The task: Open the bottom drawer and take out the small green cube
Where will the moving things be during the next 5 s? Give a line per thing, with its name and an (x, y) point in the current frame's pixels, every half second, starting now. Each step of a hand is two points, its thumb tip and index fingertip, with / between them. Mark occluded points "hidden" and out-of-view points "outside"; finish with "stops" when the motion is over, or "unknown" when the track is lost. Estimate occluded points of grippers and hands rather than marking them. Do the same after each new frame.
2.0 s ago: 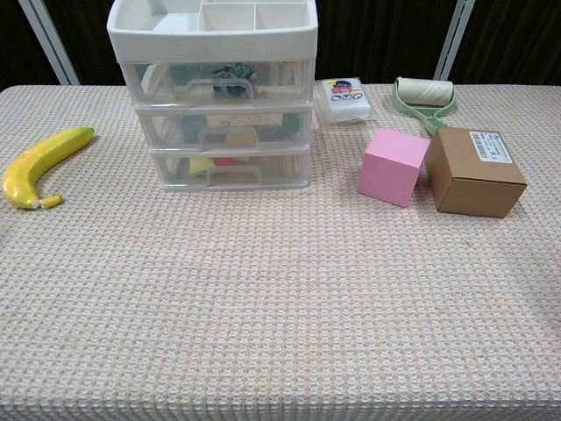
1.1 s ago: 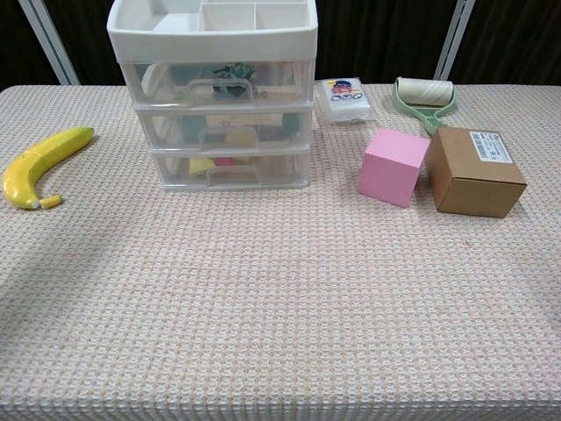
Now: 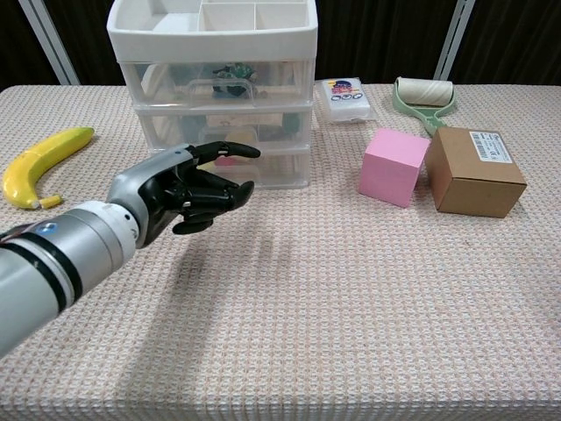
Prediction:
clear plastic drawer: (228, 123) (228, 123) (228, 123) (227, 122) (224, 122) (222, 132) (222, 132) (222, 132) (222, 133) (219, 147) (215, 166)
small green cube: (291, 122) (291, 122) (291, 122) (291, 122) (288, 122) (288, 131) (288, 131) (288, 131) (288, 132) (288, 147) (287, 171)
five-fingered robot hand: (252, 183)/(259, 154) (254, 160)/(252, 144) (251, 150)/(248, 138) (249, 143)/(252, 134) (236, 143)/(246, 136) (232, 162)/(242, 152) (217, 164)/(226, 147) (198, 148)/(221, 128) (202, 157)/(224, 124) (194, 176)/(219, 161) (178, 205)/(211, 188)

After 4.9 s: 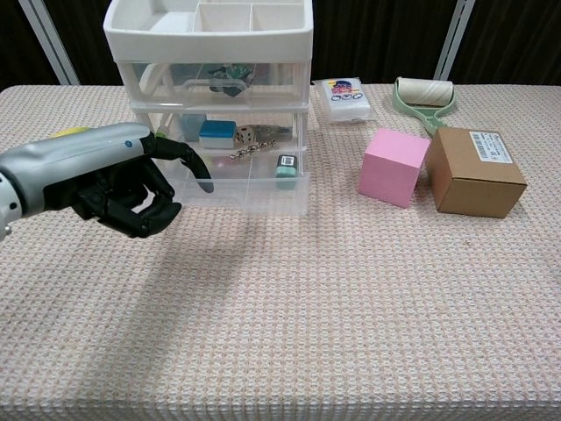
clear plastic drawer: (215, 166) (216, 166) (216, 166) (216, 166) (216, 166) (219, 166) (226, 166) stops
small green cube: (287, 171) (288, 172) (288, 172) (288, 172) (288, 172) (292, 173) (300, 172) (285, 140) (338, 143) (362, 210) (397, 242)
five-fingered robot hand: (179, 205)/(210, 190) (170, 205)/(213, 175) (195, 158)/(224, 113) (238, 171)/(265, 124) (268, 181)/(291, 142) (280, 185)/(296, 156) (290, 185)/(304, 158) (276, 153)/(291, 125) (320, 160)/(352, 122) (317, 216)/(376, 168) (303, 183)/(373, 102)

